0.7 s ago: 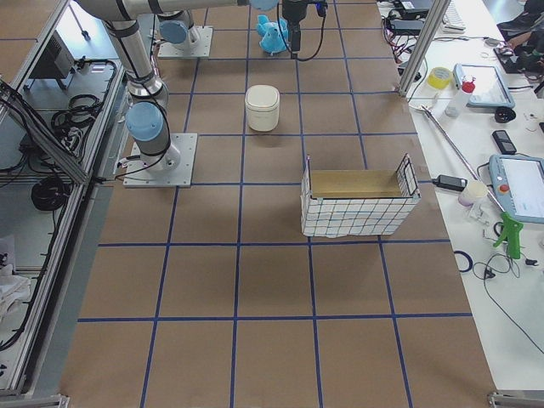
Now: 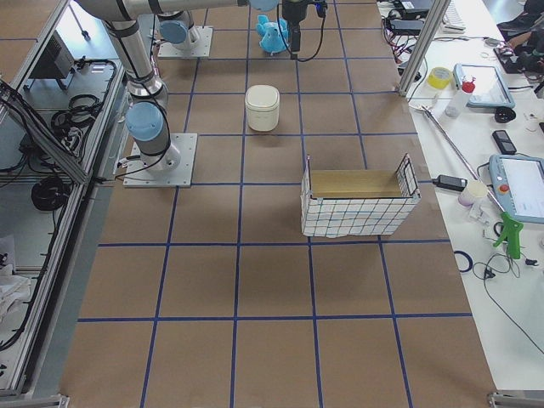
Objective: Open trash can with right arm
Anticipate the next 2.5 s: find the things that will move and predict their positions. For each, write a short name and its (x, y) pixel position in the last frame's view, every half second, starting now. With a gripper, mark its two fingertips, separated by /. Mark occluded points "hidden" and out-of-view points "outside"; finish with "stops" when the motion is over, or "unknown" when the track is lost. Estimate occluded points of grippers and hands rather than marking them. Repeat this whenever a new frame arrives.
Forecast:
robot gripper: (294, 59)/(294, 56) (284, 70)/(284, 67) (273, 81)/(273, 78) (264, 91)/(264, 88) (264, 94)/(264, 92) (264, 96)/(264, 94)

